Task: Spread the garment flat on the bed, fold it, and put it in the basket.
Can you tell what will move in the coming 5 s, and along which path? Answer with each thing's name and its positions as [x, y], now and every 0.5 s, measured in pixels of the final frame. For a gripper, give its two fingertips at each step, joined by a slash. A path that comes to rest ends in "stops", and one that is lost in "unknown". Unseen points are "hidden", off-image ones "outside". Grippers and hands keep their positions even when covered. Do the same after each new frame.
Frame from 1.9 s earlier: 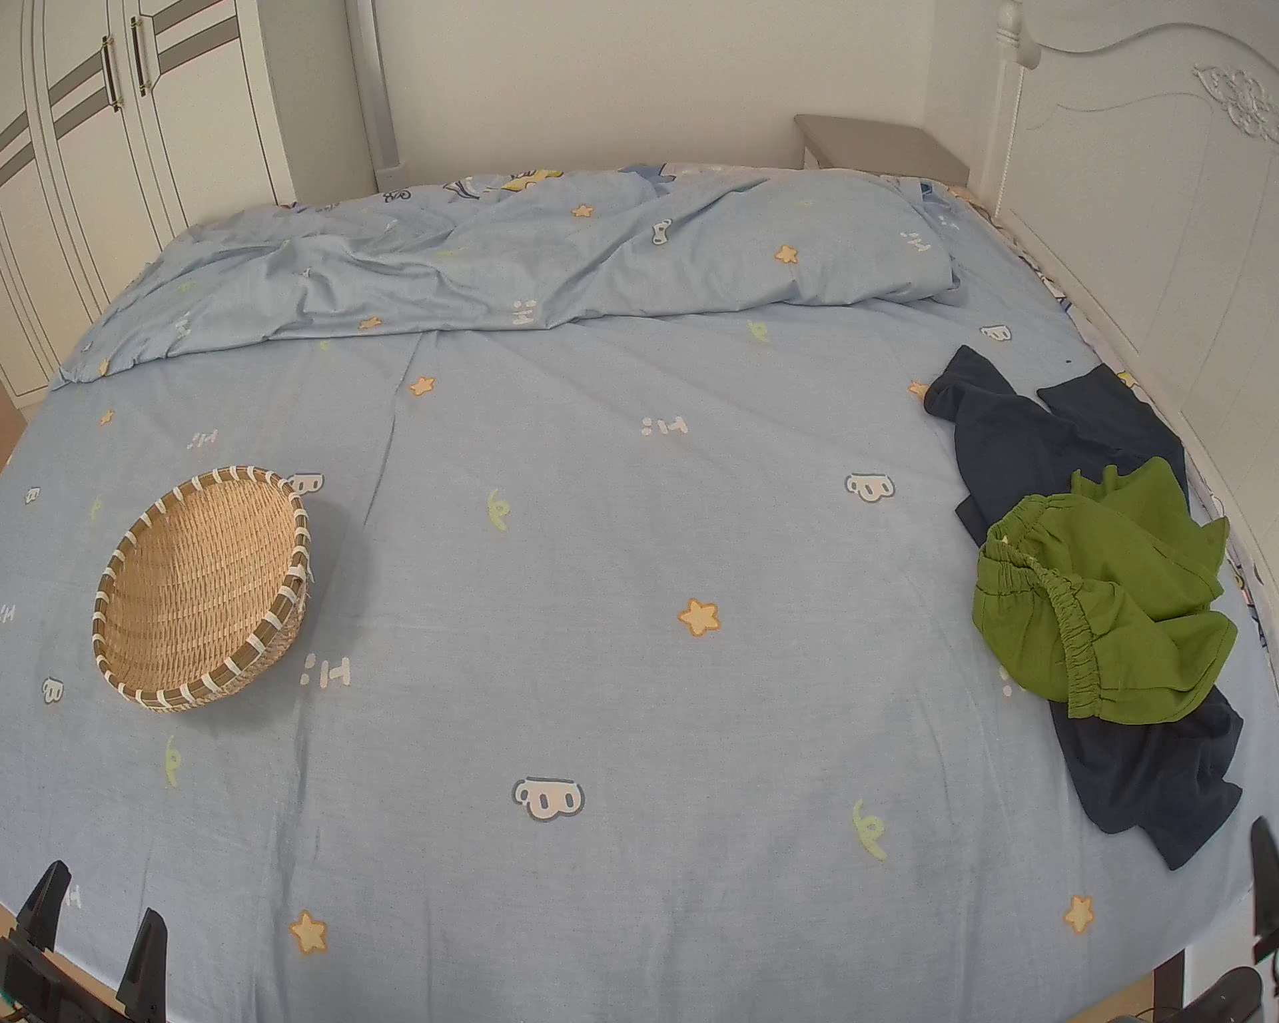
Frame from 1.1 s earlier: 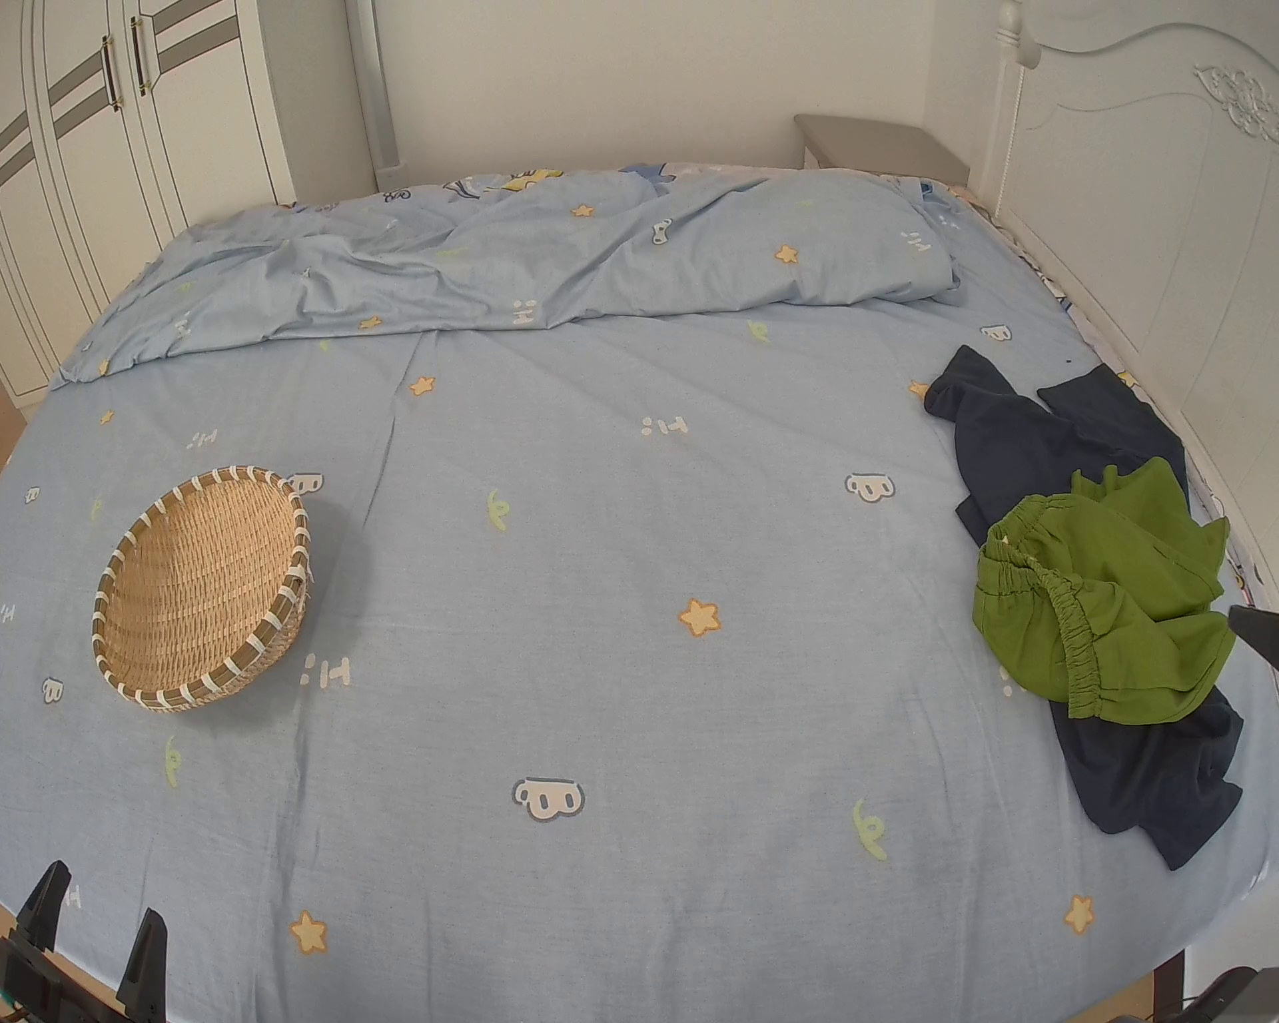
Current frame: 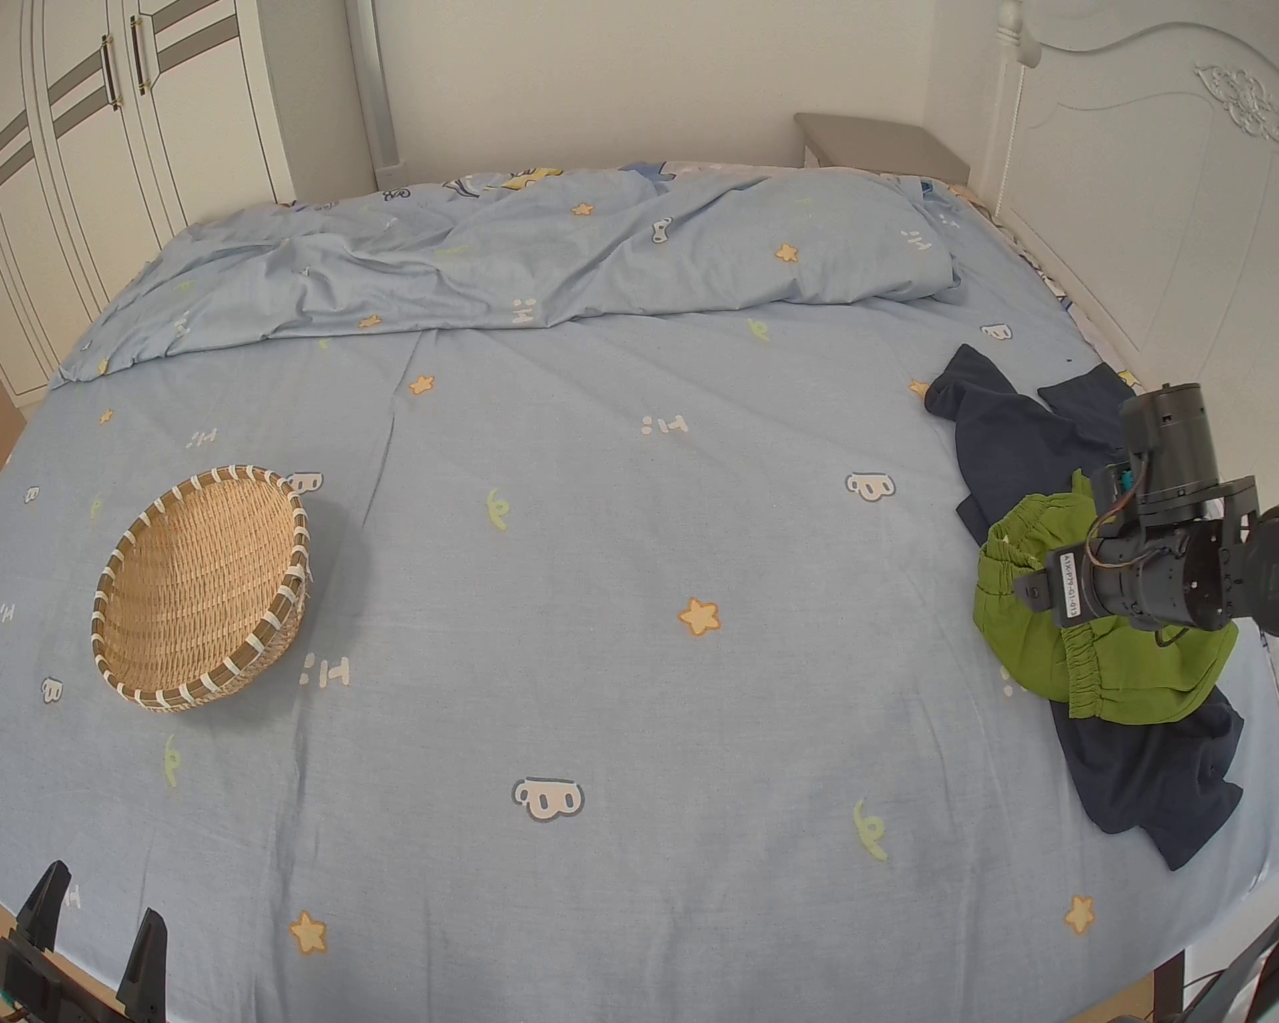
green drawstring shorts: [1105, 595] [1105, 595] [1105, 597] [1108, 600] [1110, 605] [1112, 596] [1049, 591] [902, 635] [789, 704] [743, 731] [743, 731]
robot's right gripper: [1013, 585]/[1106, 554] [997, 635]/[1087, 595] [1002, 618]/[1091, 584] [1010, 593]/[1089, 569] [1045, 578]/[1055, 574] [1047, 571]/[1057, 569] [962, 468]/[973, 472] [651, 465]/[669, 470] [484, 605]/[557, 609] [497, 638]/[636, 635] [816, 606]/[911, 633]

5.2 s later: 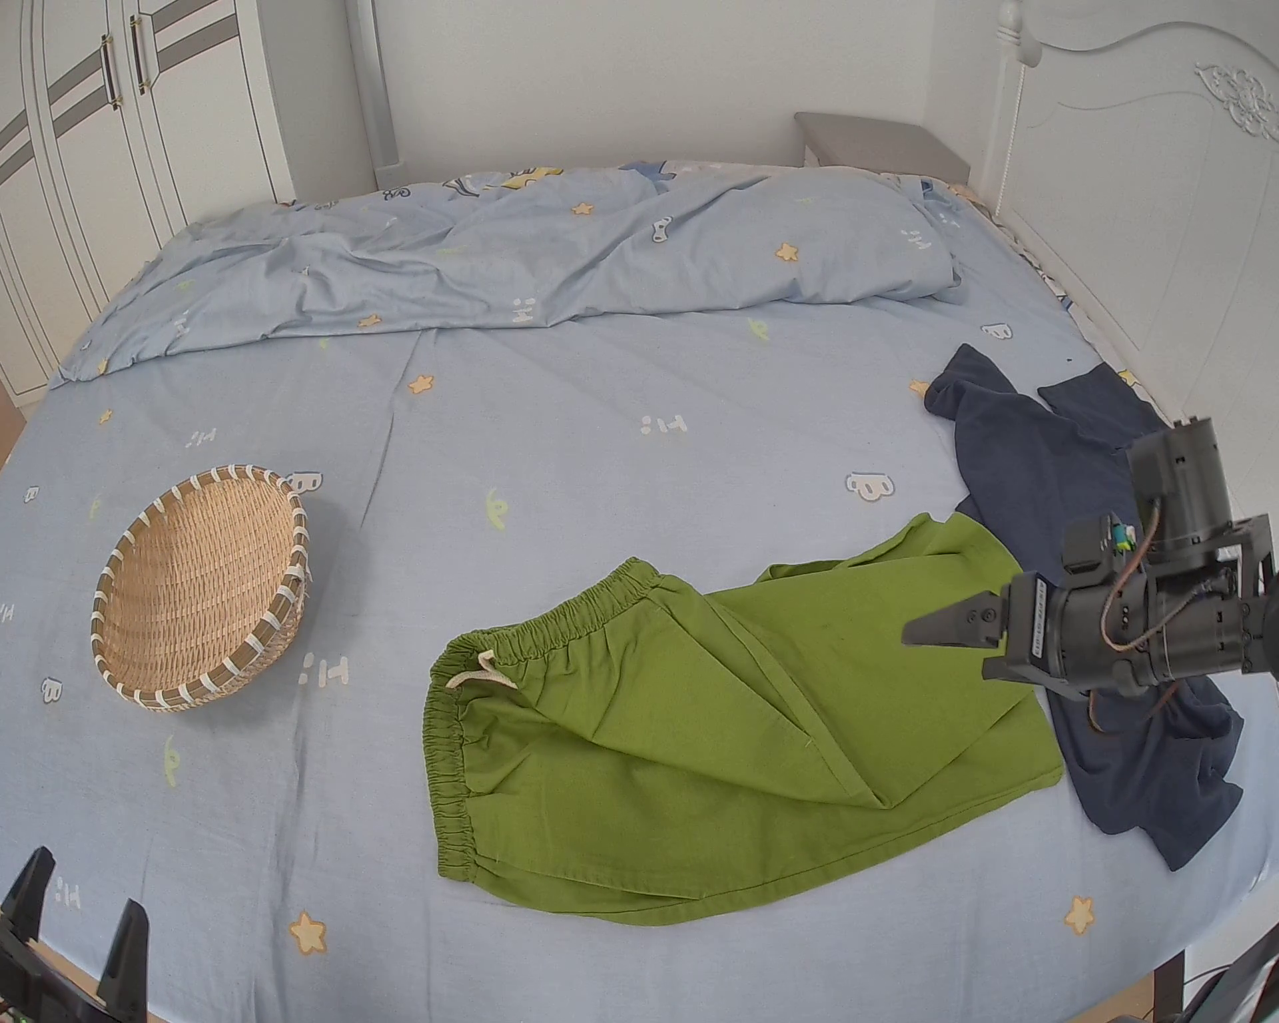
green drawstring shorts: [743, 731] [743, 731] [743, 731] [743, 731] [743, 731] [734, 731] [710, 731] [690, 734] [678, 742] stops
robot's left gripper: [44, 844]/[131, 900] [94, 782]/[137, 855] [312, 763]/[355, 782] [415, 846]/[451, 846] [446, 856]/[485, 855] [464, 862]/[483, 861] [423, 840]/[426, 838] [351, 852]/[354, 849] [342, 856]/[345, 853] stops
robot's right gripper: [898, 636]/[976, 667] [945, 654]/[1015, 682] [942, 659]/[1011, 683] [930, 672]/[999, 690] [929, 678]/[998, 695] [929, 676]/[998, 693] [931, 672]/[999, 690] [950, 758]/[1010, 774] [939, 812]/[997, 832] [928, 827]/[983, 852] [935, 800]/[979, 833]

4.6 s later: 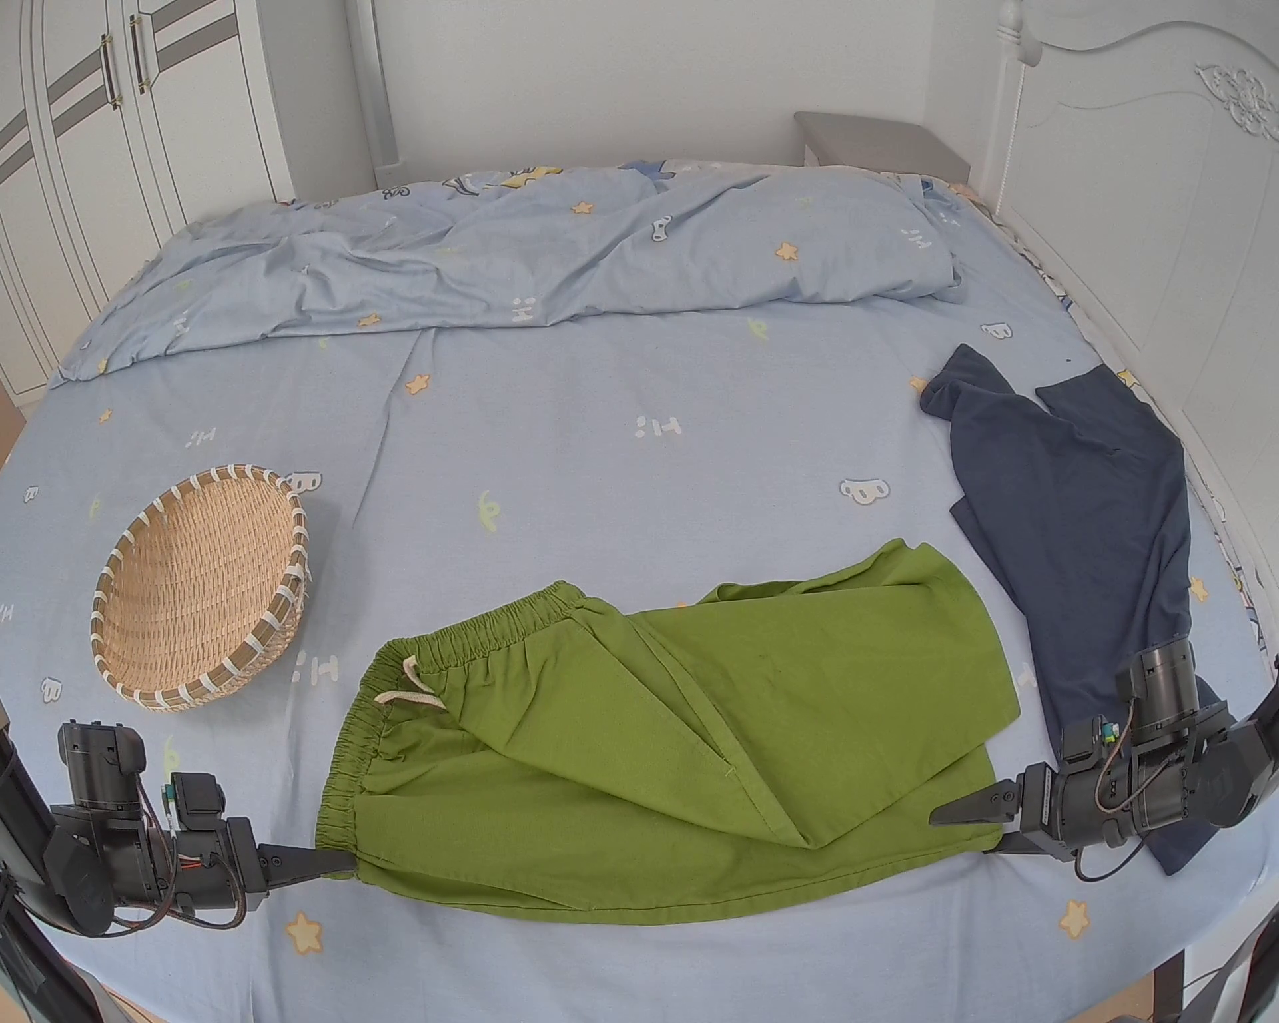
green drawstring shorts: [675, 743] [675, 743] [675, 744] [678, 761] [678, 800] [674, 827] [669, 839] stops
robot's left gripper: [342, 854]/[344, 852] [342, 856]/[344, 854] [342, 858]/[345, 855] [343, 866]/[346, 863] [334, 908]/[336, 903] [309, 934]/[314, 933] [310, 949]/[314, 948] [284, 948]/[333, 939] [234, 790]/[280, 769] [343, 591]/[399, 568] [465, 607]/[534, 608]
robot's right gripper: [926, 820]/[978, 846] [938, 798]/[981, 832] [968, 811]/[970, 813] [976, 823]/[979, 825] [1002, 874]/[1005, 875] [990, 902]/[994, 903] [980, 922]/[987, 923] [960, 916]/[1008, 920] [1018, 819]/[1060, 820] [1034, 600]/[1071, 604] [1001, 610]/[1040, 609]

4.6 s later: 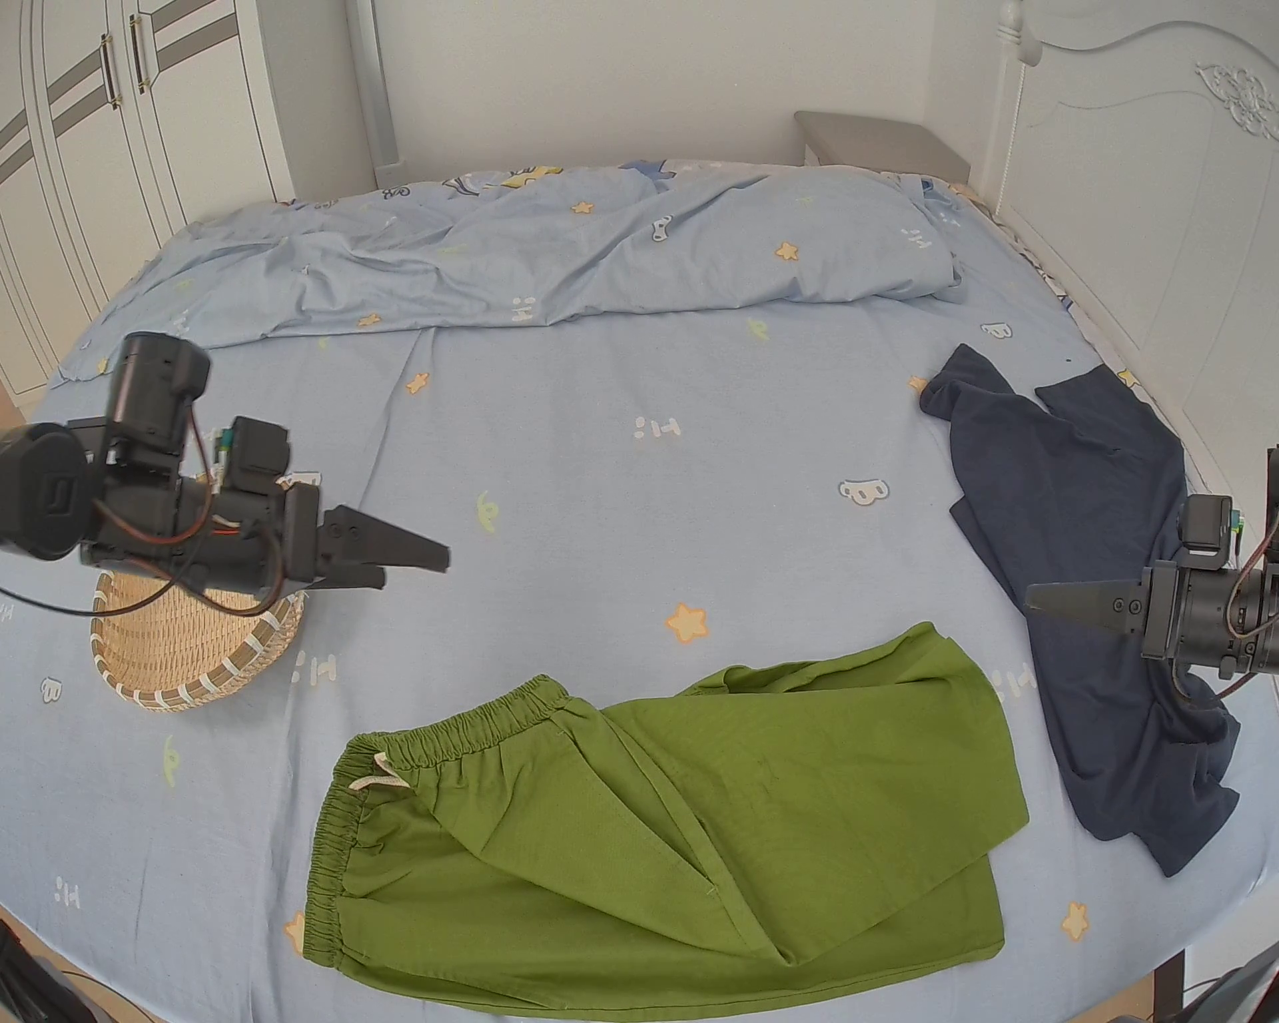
green drawstring shorts: [671, 839] [671, 839] [671, 839] [671, 839] [667, 831] [656, 811] [646, 797] stops
robot's left gripper: [382, 569]/[441, 548] [475, 619]/[545, 622] [505, 667]/[576, 676] [525, 701]/[541, 706] [520, 677]/[526, 678] [428, 581]/[433, 581] [393, 547]/[398, 546] stops
robot's right gripper: [1025, 597]/[1062, 600] [999, 612]/[1038, 611] [991, 619]/[1031, 616] [984, 627]/[1024, 623] [983, 625]/[1024, 621] [978, 631]/[1019, 627] [966, 665]/[1009, 657] [974, 722]/[1017, 711] [960, 761]/[1006, 748] [969, 748]/[1014, 739] [956, 758]/[998, 747]

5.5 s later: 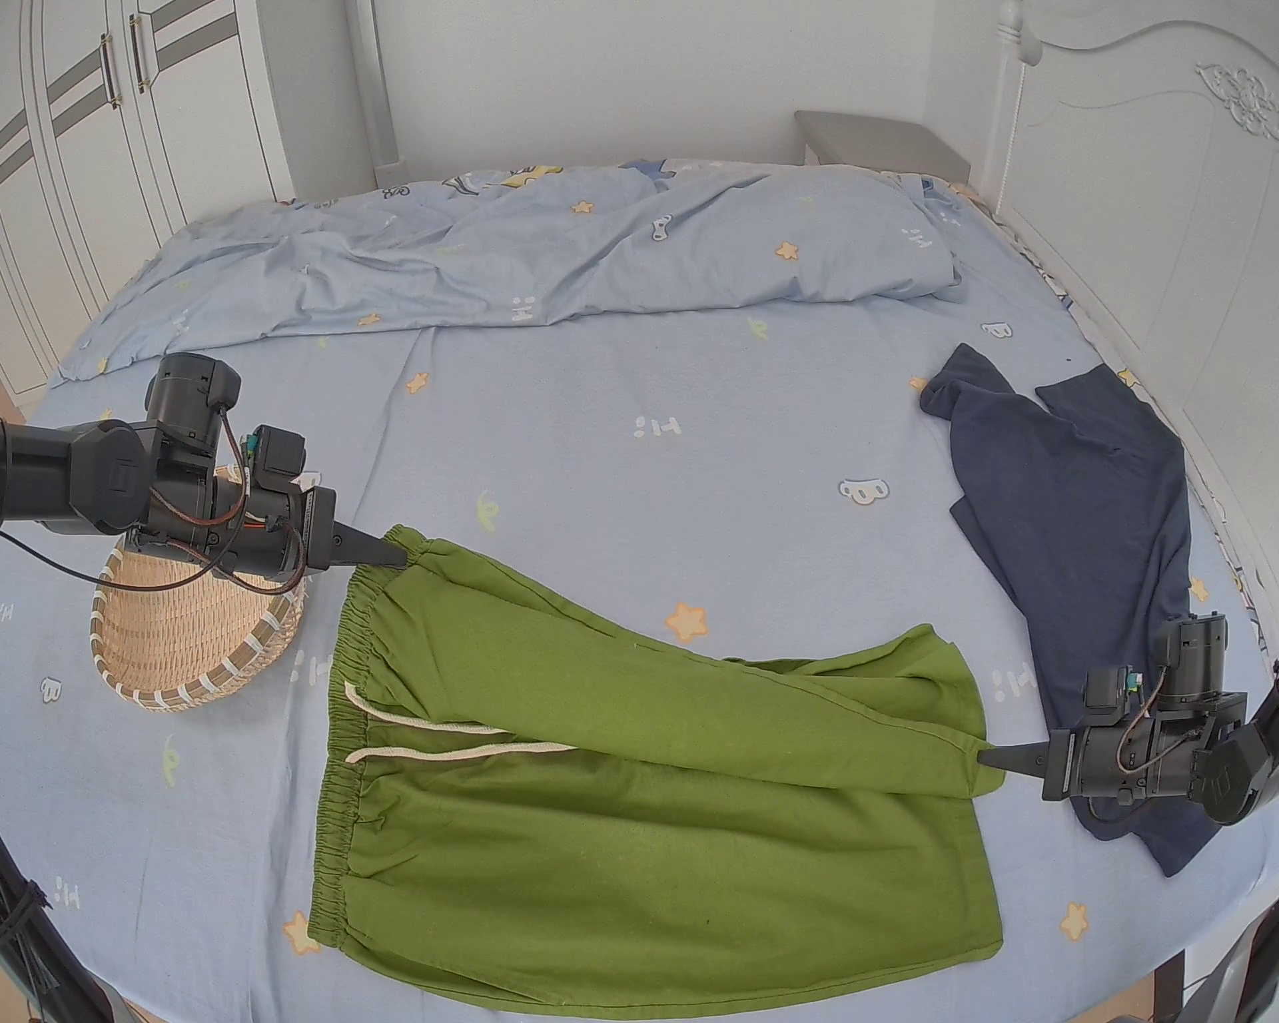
green drawstring shorts: [643, 793] [649, 785] [655, 774] [661, 752] [656, 735] [650, 708] [647, 698] [646, 693] [646, 703] stops
robot's left gripper: [391, 550]/[396, 549] [382, 550]/[387, 548] [358, 540]/[363, 539] [347, 535]/[353, 534] [335, 507]/[340, 505] [340, 472]/[345, 471] [356, 463]/[361, 462] [367, 462]/[371, 461] [375, 475]/[381, 473] [351, 469]/[406, 452] [340, 459]/[394, 420]
robot's right gripper: [973, 757]/[977, 756] [989, 723]/[992, 722] [1047, 603]/[1049, 602] [1060, 558]/[1062, 556] [991, 466]/[994, 466] [940, 403]/[944, 404] [919, 400]/[923, 401] [904, 415]/[908, 416] [895, 448]/[900, 449] [867, 450]/[920, 463] [898, 490]/[952, 513]

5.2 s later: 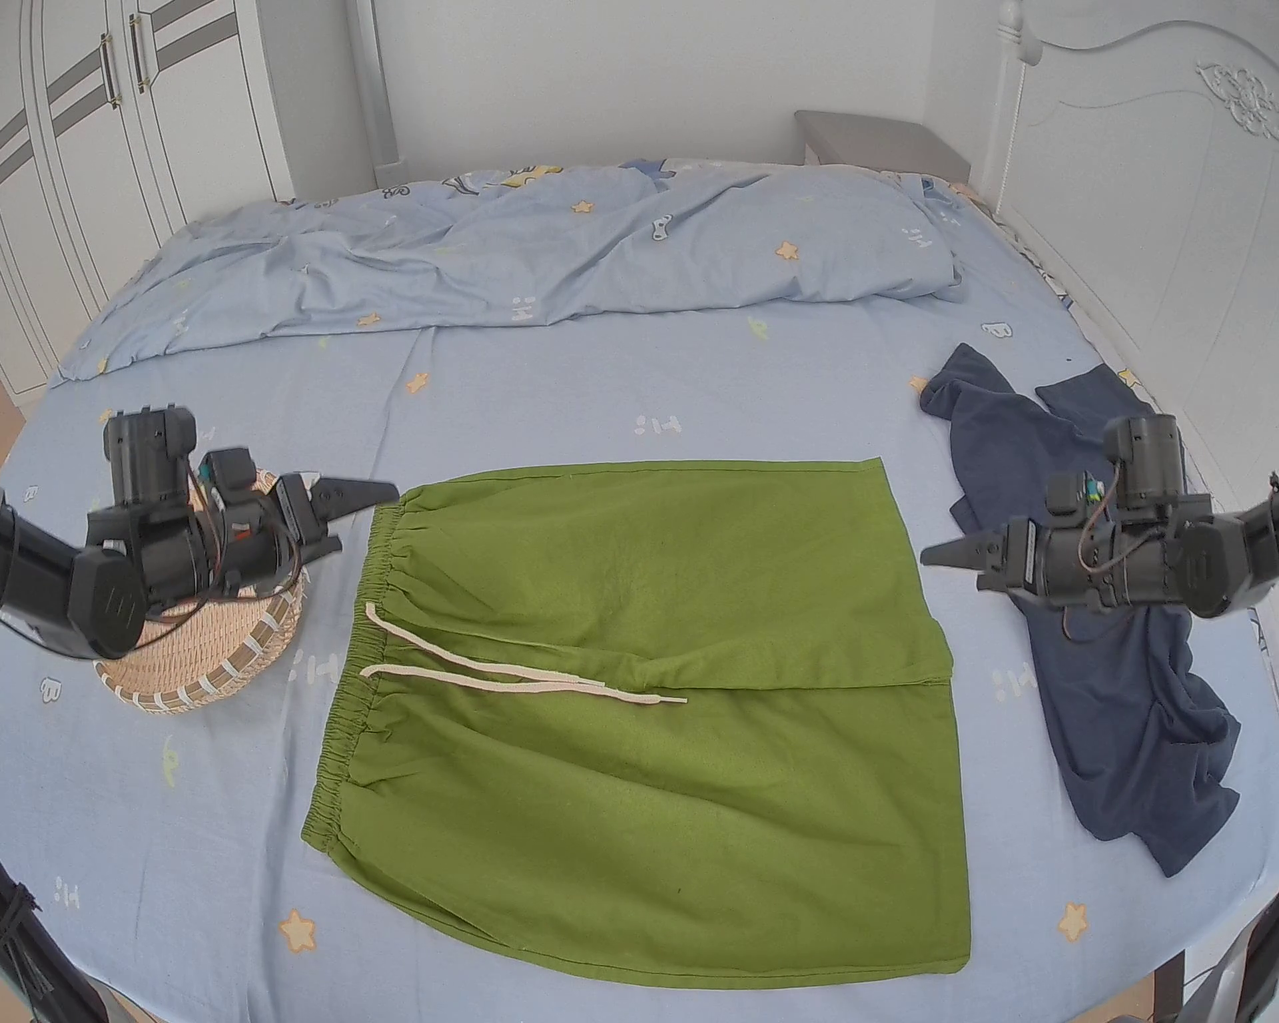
robot's left gripper: [333, 542]/[386, 495] [317, 808]/[359, 764] [310, 881]/[349, 842] [302, 857]/[341, 818] [314, 839]/[353, 805] [332, 829]/[355, 811] [335, 827]/[340, 824] [327, 891]/[332, 889] [315, 886]/[319, 884] stops
robot's right gripper: [919, 564]/[973, 586] [965, 709]/[1015, 712] [977, 750]/[1025, 744] [984, 744]/[1032, 739] [990, 737]/[1037, 734] [995, 733]/[1042, 732] [995, 746]/[1042, 743] [969, 906]/[1019, 881] [934, 957]/[984, 925] [906, 995]/[956, 959] [911, 976]/[961, 946]

